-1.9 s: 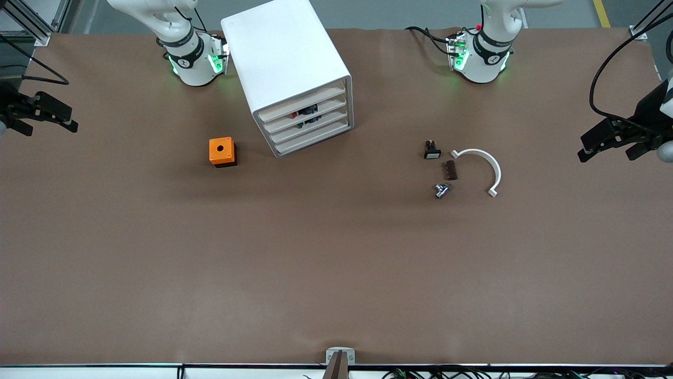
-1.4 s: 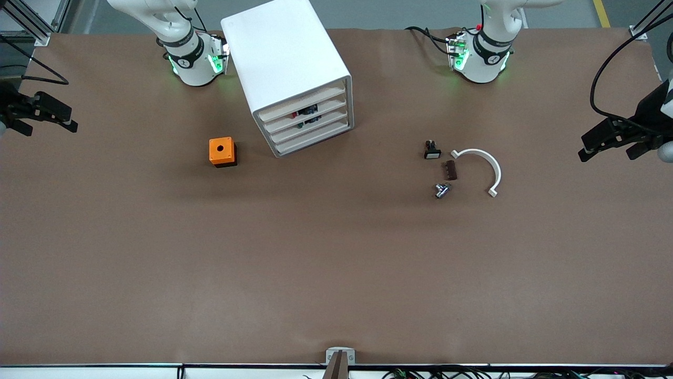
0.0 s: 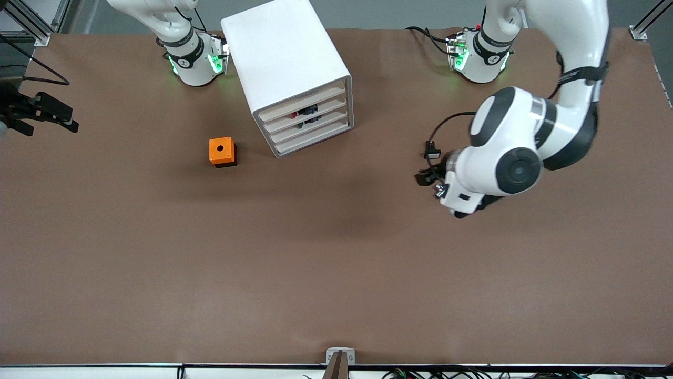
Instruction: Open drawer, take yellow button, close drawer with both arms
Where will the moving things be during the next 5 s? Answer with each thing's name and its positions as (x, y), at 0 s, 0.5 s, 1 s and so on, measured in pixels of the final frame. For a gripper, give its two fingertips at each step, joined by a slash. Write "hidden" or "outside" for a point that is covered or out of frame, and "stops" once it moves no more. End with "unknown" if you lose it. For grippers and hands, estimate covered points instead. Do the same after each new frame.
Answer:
white drawer: (287, 67) (287, 67) (287, 67) (287, 67) (287, 67) (287, 67) (288, 69) (301, 97) (311, 119) stops
yellow button with dark body: hidden hidden hidden hidden hidden hidden hidden (313, 104) (325, 129) stops
robot's left gripper: (423, 173)/(453, 158) (371, 168)/(385, 139) (349, 143)/(352, 118) (333, 122)/(333, 109) (321, 105)/(320, 94) (320, 91)/(320, 85) (321, 89)/(321, 87) (334, 110)/(334, 108) (346, 133)/(346, 130) (351, 139)/(351, 135) (354, 157)/(362, 137)
robot's right gripper: (34, 132)/(76, 129) (35, 132)/(76, 129) (35, 132)/(77, 129) (35, 132)/(77, 129) (36, 132)/(77, 129) (36, 133)/(78, 129) (40, 135)/(80, 132) (50, 148)/(89, 145) (53, 161)/(92, 158) (59, 170)/(96, 168) (62, 173)/(99, 172)

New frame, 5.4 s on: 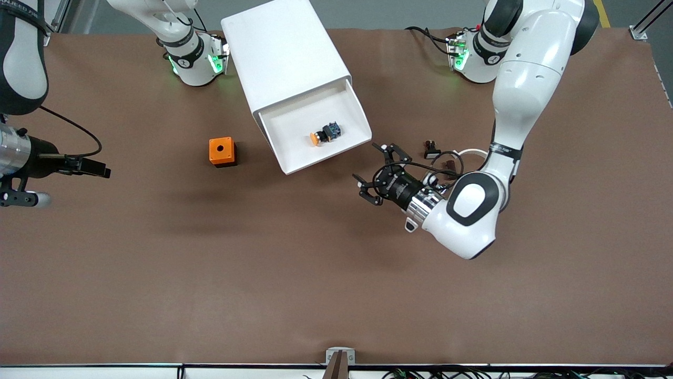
robot's left gripper: (355, 174)/(373, 146) (372, 202)/(392, 176) (387, 222)/(410, 199) (397, 230)/(422, 209) stops
robot's right gripper: (73, 171)/(108, 174) (100, 164)/(133, 174) (125, 155)/(155, 172) (150, 130)/(176, 154) (183, 123)/(207, 149) (223, 117)/(244, 144) (270, 115)/(290, 142) (297, 115)/(315, 141) (309, 116)/(326, 141) (312, 120)/(329, 144) (314, 123)/(330, 144)

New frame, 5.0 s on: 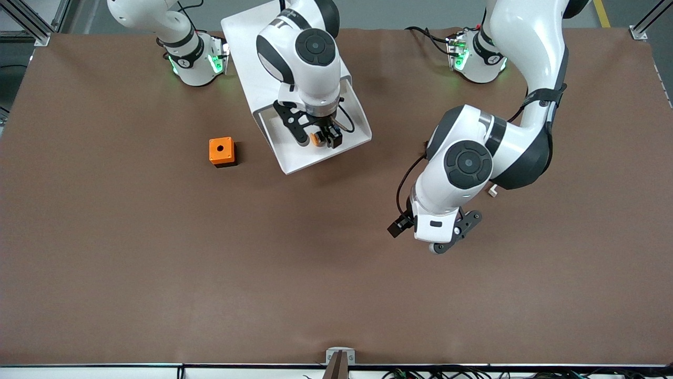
white drawer: (313, 124) (313, 124) (313, 124) (313, 124) (313, 124) (313, 124) (313, 124) (308, 115) (295, 86) (288, 70) (288, 69)
yellow button with dark body: (326, 134) (326, 134) (317, 137) (284, 147) (232, 163) (175, 183) (144, 208) (121, 218) (128, 227) (134, 236) (141, 237)
robot's left gripper: (397, 229)/(422, 208) (397, 229)/(422, 207) (397, 229)/(422, 208) (396, 228)/(421, 207) (373, 215)/(401, 196) (341, 190)/(371, 176) (326, 177)/(355, 165) (310, 160)/(340, 150) (297, 143)/(326, 132) (292, 129)/(319, 117) (288, 123)/(314, 110)
robot's right gripper: (315, 123)/(330, 144) (319, 126)/(330, 141) (318, 133)/(325, 143) (288, 139)/(297, 150) (242, 151)/(254, 160) (174, 180)/(188, 185) (141, 206)/(155, 208) (117, 216)/(131, 217) (125, 227)/(137, 227) (129, 235)/(141, 234) (132, 237)/(144, 236)

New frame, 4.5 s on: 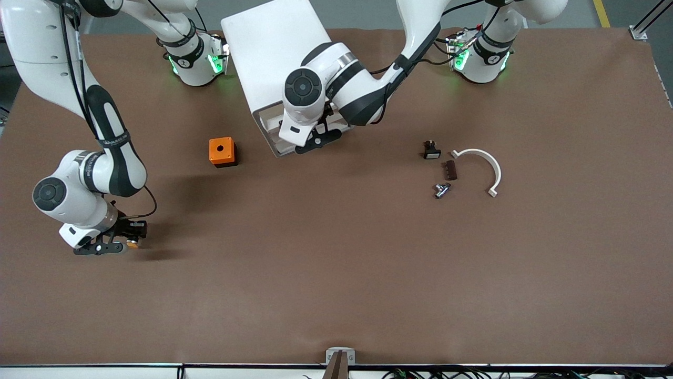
yellow button with dark body: (135, 236) (142, 237) (149, 237) (156, 238) stops
robot's left gripper: (292, 128)/(319, 117) (288, 122)/(314, 110) (288, 121)/(314, 108) (288, 124)/(314, 110) (311, 150)/(338, 133) (389, 133)/(423, 118) (492, 122)/(531, 114) (554, 122)/(593, 116) (546, 139)/(584, 133) (556, 138)/(595, 133) (569, 156)/(611, 151)
robot's right gripper: (129, 235)/(142, 234) (133, 237)/(145, 236) (136, 237)/(148, 236) (150, 238)/(162, 237) (142, 239)/(166, 237) (127, 230)/(157, 229) (101, 214)/(134, 214) (77, 192)/(112, 192) (62, 170)/(99, 170) (52, 160)/(91, 160) (53, 160)/(91, 160)

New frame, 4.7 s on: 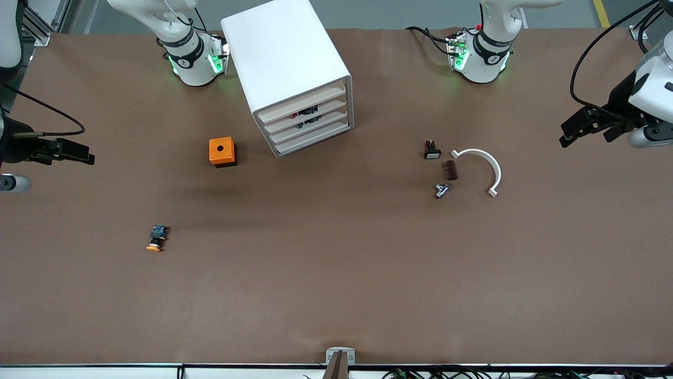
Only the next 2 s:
robot's left gripper: (563, 145)/(603, 139) (569, 158)/(611, 153) stops
robot's right gripper: (53, 160)/(92, 160) (52, 160)/(91, 160) (50, 160)/(90, 160) (46, 160)/(85, 161) (35, 152)/(75, 153)

